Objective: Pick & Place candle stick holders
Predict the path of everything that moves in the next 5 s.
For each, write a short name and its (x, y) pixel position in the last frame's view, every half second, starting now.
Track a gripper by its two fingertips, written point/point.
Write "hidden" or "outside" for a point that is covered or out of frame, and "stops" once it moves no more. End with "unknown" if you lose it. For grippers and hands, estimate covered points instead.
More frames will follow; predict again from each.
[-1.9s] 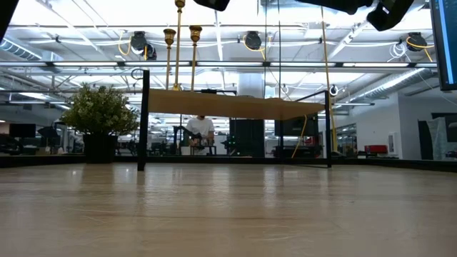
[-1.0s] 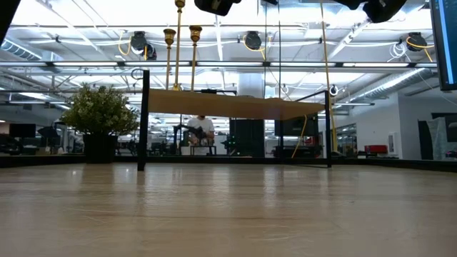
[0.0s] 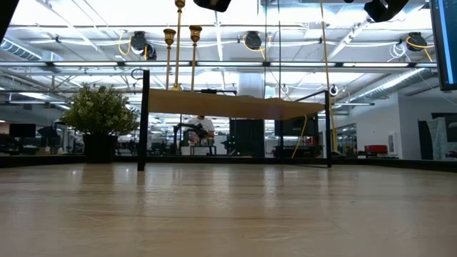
patterned round glass candle holder: hidden hidden hidden hidden hidden (275, 1) (280, 15) (269, 46) (271, 74) (273, 92) (273, 94)
robot's left gripper: outside (274, 1)/outside (273, 4)/outside (276, 2)/outside outside (271, 11)/outside (266, 13)/outside outside outside stops
robot's right gripper: outside outside outside outside outside (291, 10)/outside (293, 27)/(282, 14) (280, 55)/(275, 42) (280, 75)/(278, 65) (282, 93)/(279, 83) (283, 95)/(278, 82)

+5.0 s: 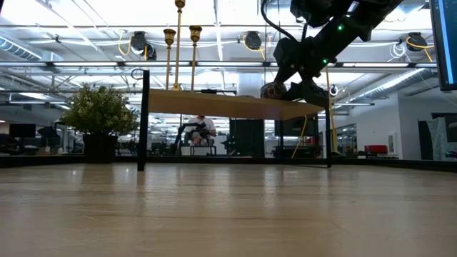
robot's left gripper: outside outside outside outside outside outside outside outside outside (101, 17)/outside (104, 36)/(77, 8)
robot's right gripper: (283, 95)/(278, 82) (284, 90)/(278, 72) (304, 78)/(298, 59) (335, 46)/(331, 45) (363, 13)/(352, 22) (365, 19)/(357, 25) (363, 23)/(362, 23) (363, 23)/(361, 24) outside/(376, 1) outside outside

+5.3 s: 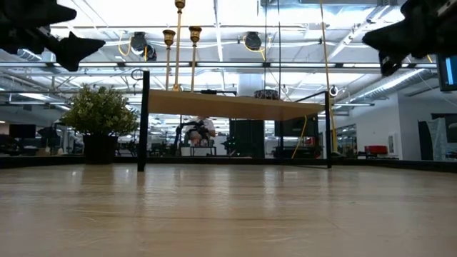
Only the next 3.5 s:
robot's left gripper: (106, 41)/(79, 14) (106, 46)/(82, 22) (109, 53)/(90, 29) stops
robot's right gripper: (368, 25)/(367, 26) (368, 50)/(367, 51) (365, 60)/(364, 60) stops

